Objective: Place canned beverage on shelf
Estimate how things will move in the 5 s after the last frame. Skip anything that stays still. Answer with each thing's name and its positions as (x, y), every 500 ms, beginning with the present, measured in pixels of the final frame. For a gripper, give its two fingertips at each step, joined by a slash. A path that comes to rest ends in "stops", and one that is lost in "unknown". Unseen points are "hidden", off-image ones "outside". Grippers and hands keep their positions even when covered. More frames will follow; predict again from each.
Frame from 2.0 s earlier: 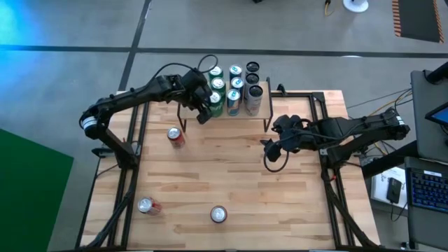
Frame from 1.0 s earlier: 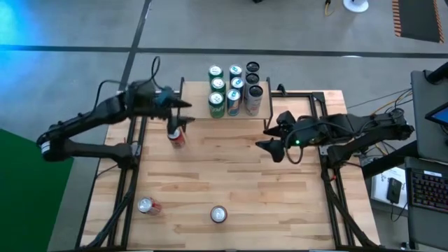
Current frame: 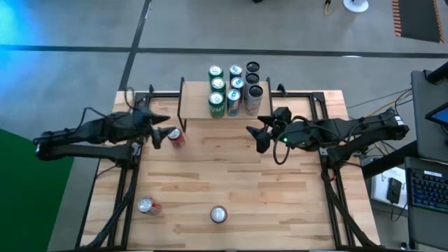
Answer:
red soda can: (176, 138) (178, 139) (180, 140) (185, 142) (191, 144) (197, 146) (201, 148) (199, 146) (188, 135) (185, 108) (190, 89)
robot's left gripper: (171, 118)/(177, 127) (170, 127)/(179, 134) (172, 132)/(182, 141) (180, 138)/(187, 144) (188, 138)/(193, 148) (194, 139)/(200, 152) (202, 141)/(208, 152) (201, 139)/(207, 148) (189, 127)/(196, 138) (184, 101)/(193, 109) (186, 78)/(197, 82)
robot's right gripper: (248, 127)/(258, 118) (248, 129)/(257, 119) (247, 130)/(256, 121) (246, 133)/(255, 123) (248, 135)/(257, 125) (248, 135)/(257, 125) (248, 136)/(257, 126) (250, 137)/(259, 128) (250, 136)/(260, 126) (251, 138)/(260, 129) (253, 141)/(262, 132)

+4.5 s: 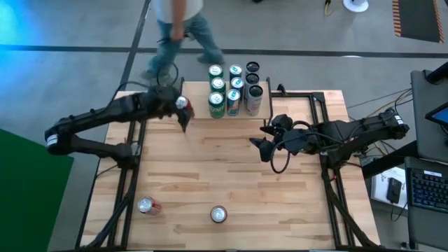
red soda can: (185, 108) (190, 89) (195, 84) stops
robot's left gripper: (184, 101)/(193, 109) (186, 78)/(197, 82) (190, 77)/(202, 80) (188, 71)/(204, 76) (180, 72)/(193, 86) (169, 139)/(168, 152) (148, 176)/(152, 185) (141, 190)/(149, 201) (140, 195)/(150, 206) (139, 197)/(151, 207) (144, 200)/(156, 210)
robot's right gripper: (251, 138)/(260, 129) (253, 141)/(262, 132) (257, 144)/(267, 135) (260, 141)/(270, 133) (262, 140)/(273, 132) (259, 148)/(267, 135) (258, 146)/(266, 134) (258, 149)/(267, 137) (258, 151)/(267, 139) stops

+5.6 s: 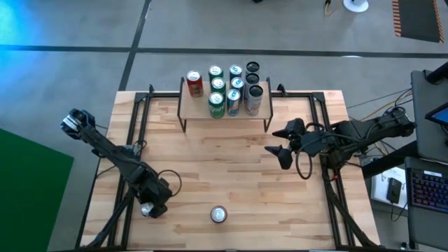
red soda can: (152, 209) (158, 197) (165, 184) (188, 169) (204, 162) (220, 154) (221, 149) (216, 139) (214, 130) (214, 123) (215, 120)
robot's left gripper: (145, 205)/(155, 217) (144, 195)/(151, 208) (159, 178)/(164, 192) (182, 164)/(185, 178) (208, 152)/(208, 168) (216, 146)/(216, 162) (215, 141)/(215, 158) (208, 110)/(213, 129) (208, 109)/(207, 126) (215, 107)/(217, 127) (214, 106)/(217, 121)
robot's right gripper: (266, 147)/(272, 135) (265, 143)/(272, 131) (256, 139)/(263, 128) (244, 145)/(249, 133) (232, 158)/(235, 145) (225, 163)/(227, 145) (222, 163)/(223, 148) (214, 149)/(215, 134) (214, 139)/(214, 125) stops

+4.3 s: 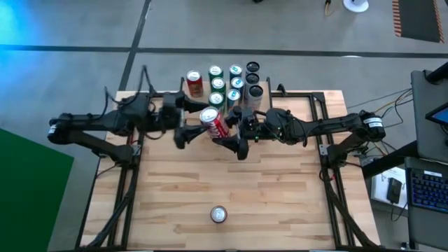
red soda can: (214, 124) (215, 121) (215, 118) (215, 118) (215, 118) (199, 107) (189, 105) (189, 104) (193, 104) stops
robot's left gripper: (209, 106)/(209, 125) (215, 104)/(218, 121) (217, 107)/(220, 126) (215, 103)/(218, 121) (215, 103)/(218, 119) (199, 95)/(205, 108) (185, 94)/(193, 104) (186, 92)/(194, 101) (191, 94)/(199, 104) (192, 92)/(199, 101) (194, 91)/(202, 100)
robot's right gripper: (214, 138)/(213, 124) (214, 137)/(214, 122) (215, 133)/(214, 118) (214, 132)/(214, 117) (213, 133)/(214, 117) (218, 129)/(221, 113) (244, 108)/(251, 95) (252, 104)/(260, 90) stops

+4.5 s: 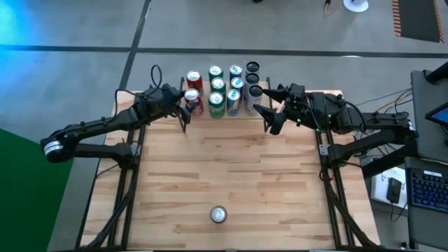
robot's left gripper: (192, 92)/(199, 101) (194, 91)/(202, 100) (195, 90)/(203, 99) (194, 88)/(204, 99) (192, 87)/(201, 98) (183, 84)/(193, 95) (171, 86)/(181, 97) (178, 112)/(185, 123) (189, 159)/(193, 173) (197, 174)/(199, 189) (209, 185)/(206, 203)
robot's right gripper: (255, 105)/(263, 91) (255, 105)/(263, 91) (255, 105)/(263, 91) (255, 104)/(263, 91) (258, 104)/(265, 90) (257, 105)/(266, 92) (256, 108)/(264, 95) (253, 121)/(260, 108) (253, 143)/(259, 130) (250, 166)/(256, 153) (247, 188)/(254, 176)

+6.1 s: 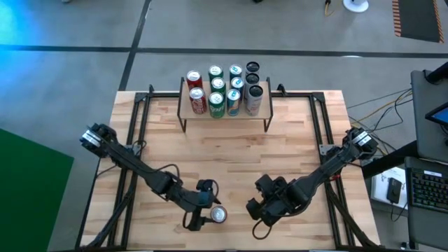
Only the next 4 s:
red soda can: (218, 214) (220, 212) (218, 200) (208, 158) (199, 121) (197, 114) (195, 107) stops
robot's left gripper: (220, 206)/(217, 223) (226, 207)/(223, 225) (224, 197)/(223, 212) (213, 153)/(217, 167) (199, 112)/(207, 122) (195, 99)/(204, 108) (193, 95)/(202, 104) (190, 90)/(202, 100) (186, 69)/(200, 79)
robot's right gripper: (250, 202)/(262, 191) (249, 202)/(262, 191) (251, 198)/(264, 188) (265, 171)/(278, 161) (265, 154)/(276, 147) (264, 146)/(275, 141) (264, 145)/(275, 140) (264, 142)/(275, 137) (264, 138)/(276, 133)

